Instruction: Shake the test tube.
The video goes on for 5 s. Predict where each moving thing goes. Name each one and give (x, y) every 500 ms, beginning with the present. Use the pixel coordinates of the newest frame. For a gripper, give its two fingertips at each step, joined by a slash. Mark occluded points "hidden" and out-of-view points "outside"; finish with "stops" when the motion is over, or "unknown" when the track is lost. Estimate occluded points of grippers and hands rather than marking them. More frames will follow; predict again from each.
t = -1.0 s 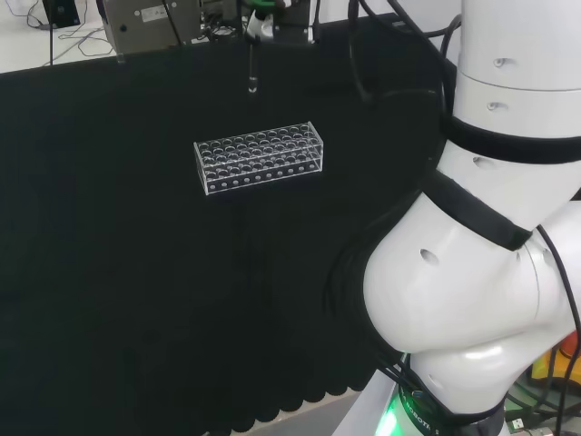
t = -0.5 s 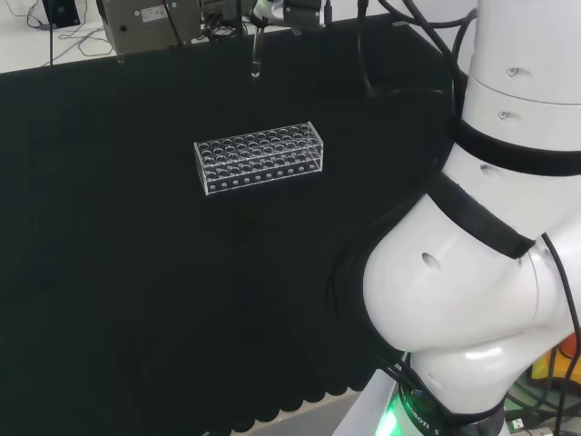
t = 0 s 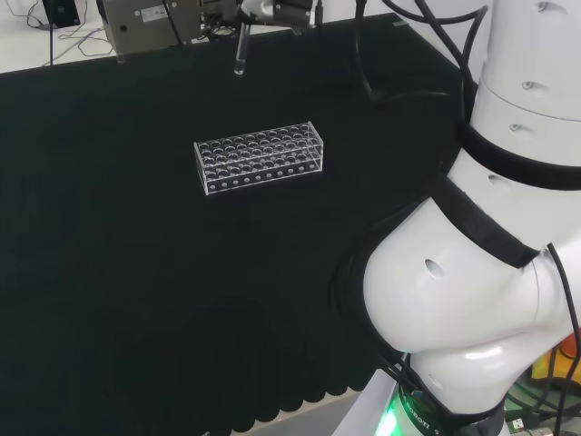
clear glass test tube: (244, 41) (202, 38) (222, 40) (281, 37) (329, 26) (312, 31) (259, 37) (220, 34) (219, 35) (272, 42) (326, 25)
robot gripper: (248, 18)/(246, 14) (209, 15)/(208, 11) (225, 19)/(224, 14) (279, 17)/(277, 12) (326, 10)/(322, 5) (311, 12)/(308, 8) (262, 15)/(260, 10) (225, 11)/(223, 7) (222, 13)/(221, 8) (270, 21)/(267, 16) (321, 11)/(318, 6)

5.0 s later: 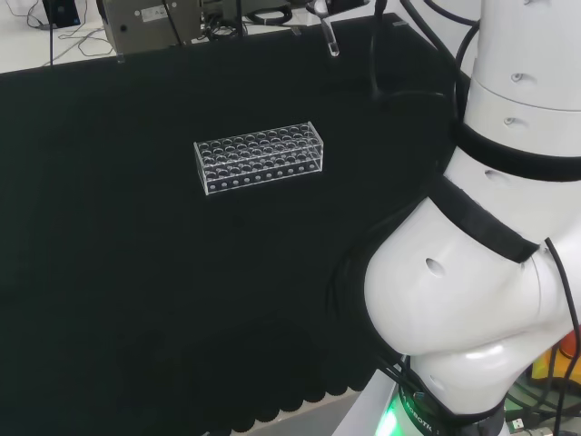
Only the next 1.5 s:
clear glass test tube: (326, 25) (318, 33) (293, 49) (277, 58)
robot gripper: (321, 11)/(318, 6) (314, 16)/(310, 11) (291, 27)/(288, 21) (276, 35)/(273, 30)

